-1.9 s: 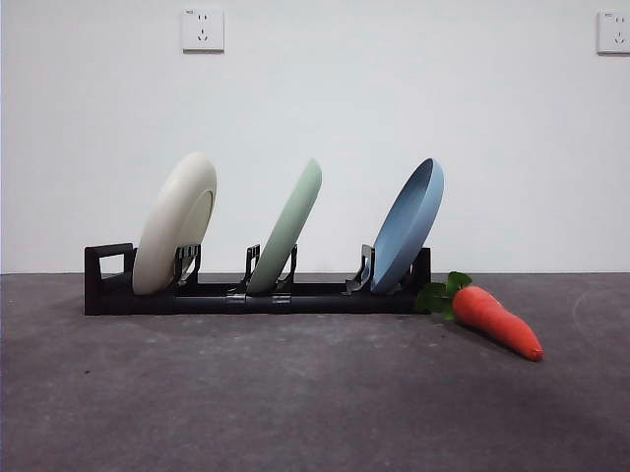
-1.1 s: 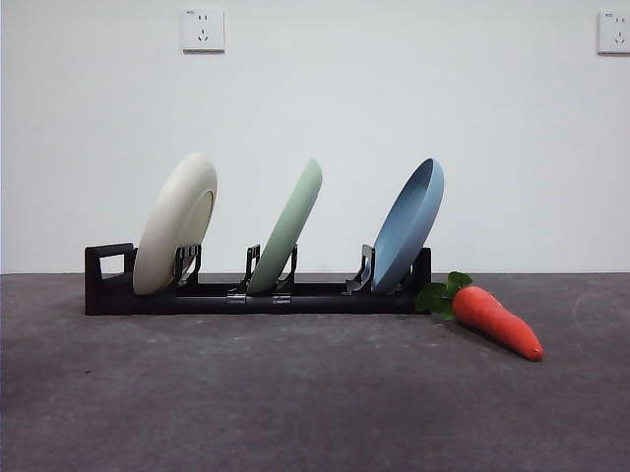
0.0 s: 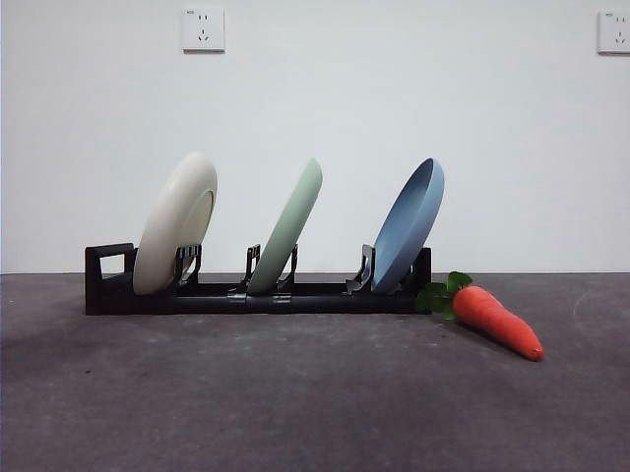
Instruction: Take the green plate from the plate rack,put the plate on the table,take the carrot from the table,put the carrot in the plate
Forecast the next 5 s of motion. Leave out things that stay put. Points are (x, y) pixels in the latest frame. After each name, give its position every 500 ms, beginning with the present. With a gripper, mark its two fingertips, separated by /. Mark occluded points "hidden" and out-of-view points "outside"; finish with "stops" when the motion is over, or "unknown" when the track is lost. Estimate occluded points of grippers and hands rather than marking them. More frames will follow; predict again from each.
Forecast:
green plate: (285, 226) (285, 226) (285, 226) (285, 226) (283, 167) (268, 126) (255, 208) (252, 334) (255, 344) stops
left gripper: outside (238, 54)/(300, 26) (273, 163)/(325, 157) (300, 203)/(322, 205) (302, 138)/(310, 141) (295, 87)/(302, 94) (282, 191)/(288, 204) (258, 346)/(266, 369) (263, 340)/(301, 382) outside outside
right gripper: outside outside outside outside outside outside outside outside (564, 74)/(628, 93) (477, 204)/(554, 222) (444, 301)/(522, 306)

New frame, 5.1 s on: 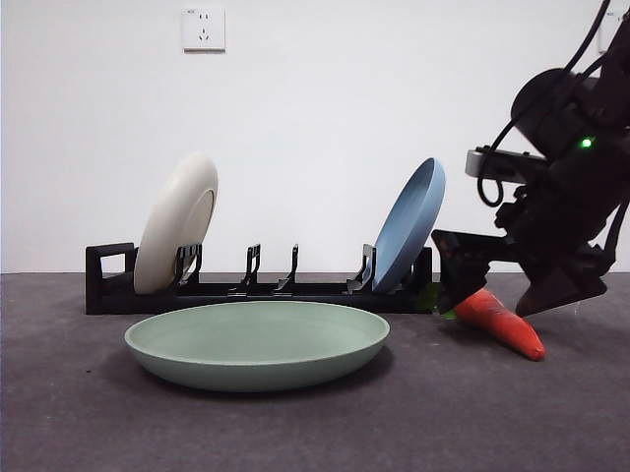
orange carrot with green leaves: (483, 315) (449, 285) (346, 220) (277, 309) (264, 321) stops
right gripper: (441, 312)/(519, 315) (423, 294)/(464, 281) (321, 229)/(365, 218) (254, 319)/(303, 309) (233, 319)/(304, 321) (305, 83)/(393, 138) outside outside outside outside outside

